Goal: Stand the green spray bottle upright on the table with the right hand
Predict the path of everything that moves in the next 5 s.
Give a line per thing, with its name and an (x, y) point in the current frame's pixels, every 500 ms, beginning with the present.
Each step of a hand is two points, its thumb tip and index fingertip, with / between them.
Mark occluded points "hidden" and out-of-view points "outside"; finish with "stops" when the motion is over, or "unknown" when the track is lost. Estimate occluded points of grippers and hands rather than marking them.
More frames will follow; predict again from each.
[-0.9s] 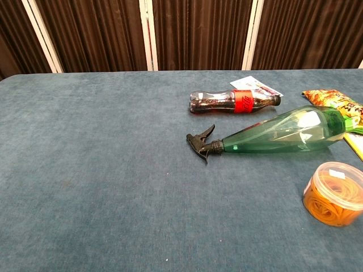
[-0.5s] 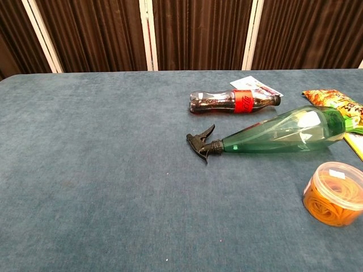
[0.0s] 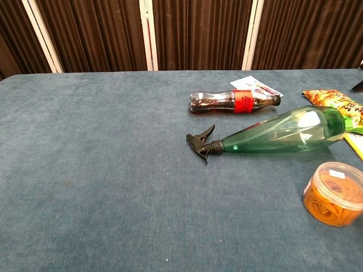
green spray bottle: (280, 134) (280, 134) (280, 134) (280, 134) (280, 134) (280, 133) (271, 125) (248, 112) (240, 89) (237, 57) (250, 56)
white five-fingered robot hand: outside (298, 155)/(277, 125) (286, 156)/(261, 123) (270, 157)/(243, 126) (262, 157)/(236, 131) (263, 155)/(240, 132) (260, 146)/(238, 122) (246, 132)/(227, 94) (238, 98)/(227, 52) (250, 27)/(253, 9) (259, 40)/(263, 4)

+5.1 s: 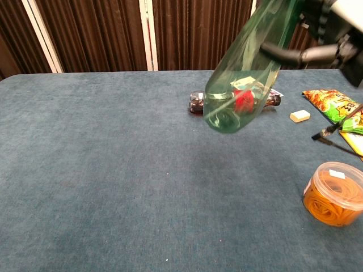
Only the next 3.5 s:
green spray bottle: (254, 58) (232, 95) (218, 103) (217, 103) (199, 100) (211, 100) (204, 102) (204, 102)
white five-fingered robot hand: (261, 46)/(264, 5) (231, 109)/(222, 67) (216, 125)/(206, 86) (214, 125)/(204, 87) (222, 130)/(212, 65) (235, 115)/(226, 51) (277, 104)/(260, 38) outside

